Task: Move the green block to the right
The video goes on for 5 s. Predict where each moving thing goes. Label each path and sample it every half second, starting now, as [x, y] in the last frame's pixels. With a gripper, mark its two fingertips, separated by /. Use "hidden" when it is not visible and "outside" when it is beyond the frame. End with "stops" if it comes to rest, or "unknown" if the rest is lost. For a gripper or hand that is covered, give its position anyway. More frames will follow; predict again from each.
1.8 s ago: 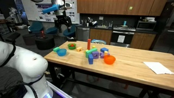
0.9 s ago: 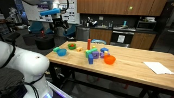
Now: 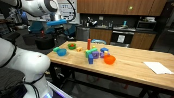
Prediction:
gripper: [68, 41]/[59, 43] [67, 41]/[58, 43] [63, 42]/[54, 43] [63, 42]/[54, 43] [63, 42]/[54, 43] [63, 42]/[54, 43] [63, 42]/[54, 43] [60, 45]/[52, 47] [57, 47]/[49, 49] [54, 43]/[47, 45] [55, 42]/[48, 43]

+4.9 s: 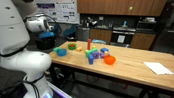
small green block: [57, 50] [57, 50] [57, 50] [57, 50] [57, 50] [57, 50] [57, 50] [57, 50] [57, 50] [56, 47] [56, 44]
gripper: [55, 42]/[48, 44] [55, 42]/[48, 44] [56, 43]/[49, 44] [57, 44]/[50, 45] [57, 45]/[51, 46] [59, 47]/[53, 46] [59, 48]/[53, 47] [59, 49]/[53, 48] [58, 50]/[55, 49] [58, 50]/[55, 49] [57, 47]/[54, 47]

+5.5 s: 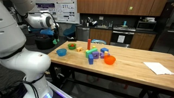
small green block: [56, 41] [60, 39] [67, 39] [72, 40] [73, 43] [72, 46] [73, 49] [74, 52] [74, 54] [74, 56] [74, 58]
gripper: [57, 42]/[54, 42] [61, 39]/[58, 39] [68, 39]/[65, 39] [75, 39]/[72, 39] [76, 43]/[72, 42] [75, 46]/[71, 46] [75, 51]/[72, 51] [76, 53]/[72, 53] [78, 55]/[74, 56] [77, 57]/[73, 57] [79, 55]/[72, 56]

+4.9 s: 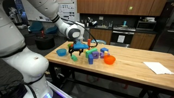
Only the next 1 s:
gripper: [79, 56]/[72, 56] [78, 52]/[70, 51] [79, 48]/[71, 47]

